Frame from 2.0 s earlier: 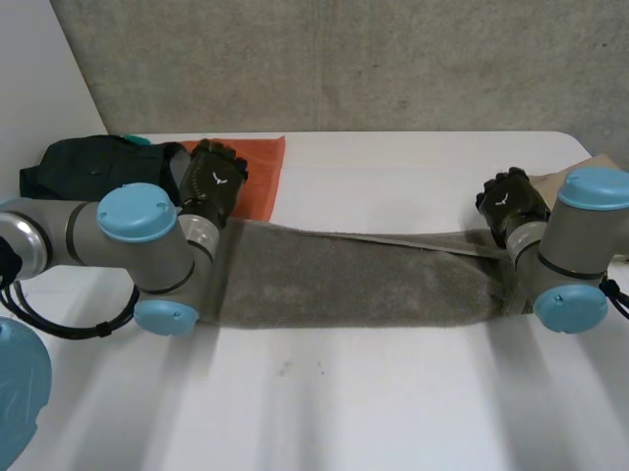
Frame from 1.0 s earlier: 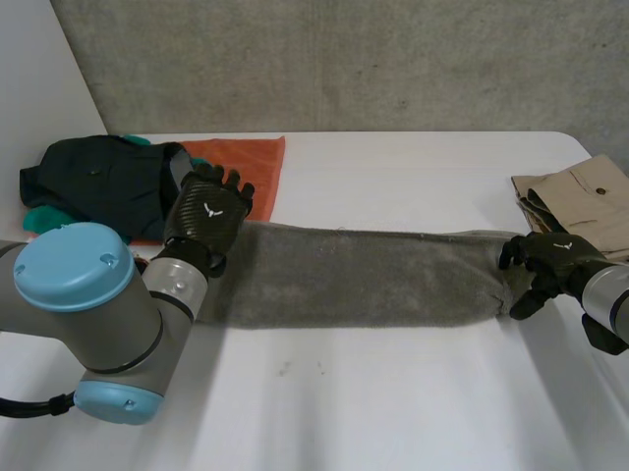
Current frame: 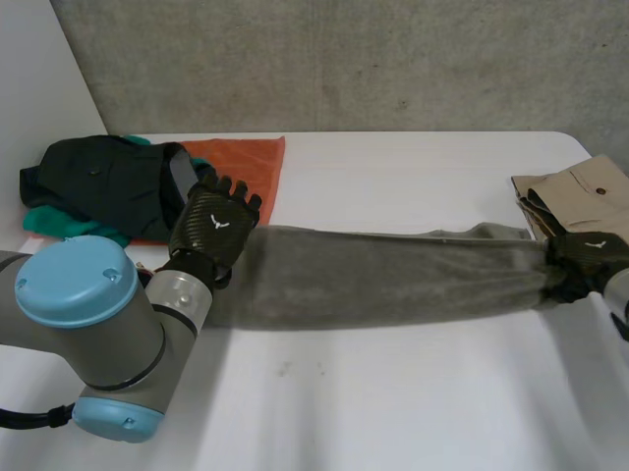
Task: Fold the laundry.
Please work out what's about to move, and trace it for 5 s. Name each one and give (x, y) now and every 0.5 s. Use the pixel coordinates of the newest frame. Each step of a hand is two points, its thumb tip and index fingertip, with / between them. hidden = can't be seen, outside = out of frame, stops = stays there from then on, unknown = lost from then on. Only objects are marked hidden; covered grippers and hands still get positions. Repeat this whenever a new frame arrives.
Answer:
gray towel: (371, 277) (356, 281) (340, 286) (334, 287) (332, 287) (333, 287) (331, 292) (309, 301) (305, 303) stops
left robot hand: (223, 284)/(255, 198) (201, 270)/(228, 180) (178, 257)/(201, 161) (237, 265)/(260, 176) (268, 296)/(293, 219) (219, 276)/(238, 197) (235, 274)/(255, 177) (241, 246)/(251, 140) (273, 321)/(284, 227) (265, 333)/(279, 243) (285, 259)/(330, 157)
right robot hand: (549, 293)/(548, 263) (436, 284)/(426, 247) (323, 274)/(304, 232) (376, 291)/(342, 218) (421, 324)/(397, 277) (434, 314)/(415, 278) (425, 297)/(406, 250) (371, 280)/(344, 192) (367, 297)/(341, 215) (365, 313)/(337, 237) (355, 314)/(320, 229)

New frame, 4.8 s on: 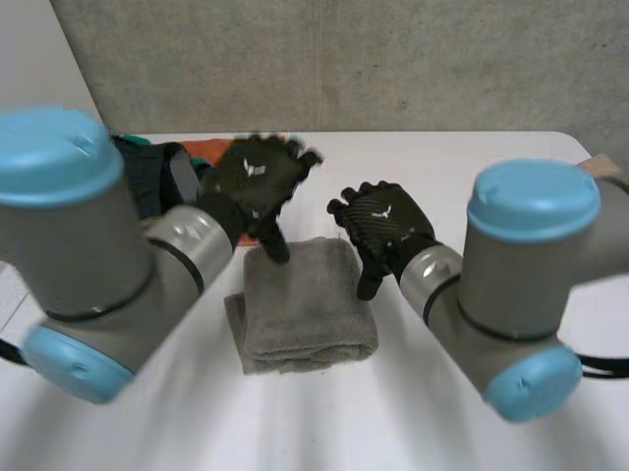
gray towel: (304, 306) (304, 306) (296, 287) (438, 163) (548, 110) (568, 147) (589, 183) (593, 190) stops
dark navy shorts: (123, 187) (123, 187) (123, 187) (123, 187) (123, 187) (123, 187) (123, 187) (123, 187) (187, 172) (319, 319) (318, 318)
left robot hand: (282, 259)/(319, 159) (290, 260)/(346, 154) (293, 257)/(354, 150) (277, 239)/(333, 128) (243, 208)/(285, 95) (202, 175)/(228, 64) (161, 143)/(172, 34) (123, 214)/(134, 172) (248, 184)/(261, 152) (275, 255)/(330, 165) (224, 303)/(252, 246)
right robot hand: (365, 295)/(330, 207) (341, 343)/(306, 262) (320, 319)/(298, 262) (449, 173)/(440, 131) (537, 104)/(527, 49) (530, 117)/(515, 41) (524, 130)/(504, 32) (442, 282)/(405, 196) (484, 268)/(458, 180) (510, 217)/(490, 123) (417, 257)/(396, 200)

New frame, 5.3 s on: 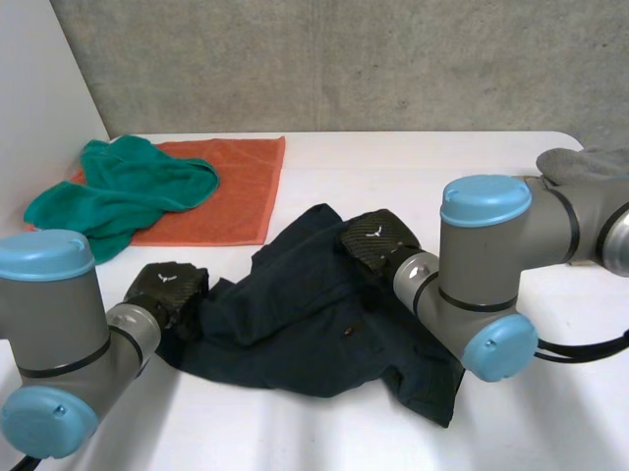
dark navy shorts: (316, 318) (318, 301) (201, 123) (209, 164) (217, 206) (245, 204) (307, 234) (334, 241) (331, 210) (332, 225) (336, 270)
left robot hand: (193, 332)/(204, 294) (192, 253)/(204, 218) outside outside (222, 123)/(248, 79) (215, 123)/(241, 78) (223, 190)/(240, 150) (235, 230)/(247, 194) (240, 220)/(252, 185) (242, 237)/(255, 203) (241, 271)/(257, 238)
right robot hand: (362, 281)/(339, 246) (361, 263)/(340, 226) outside outside (322, 311)/(321, 237) (355, 245)/(349, 200) (411, 206)/(393, 176) (421, 212)/(400, 179) (424, 216)/(405, 182) (431, 238)/(414, 205) (442, 272)/(425, 241)

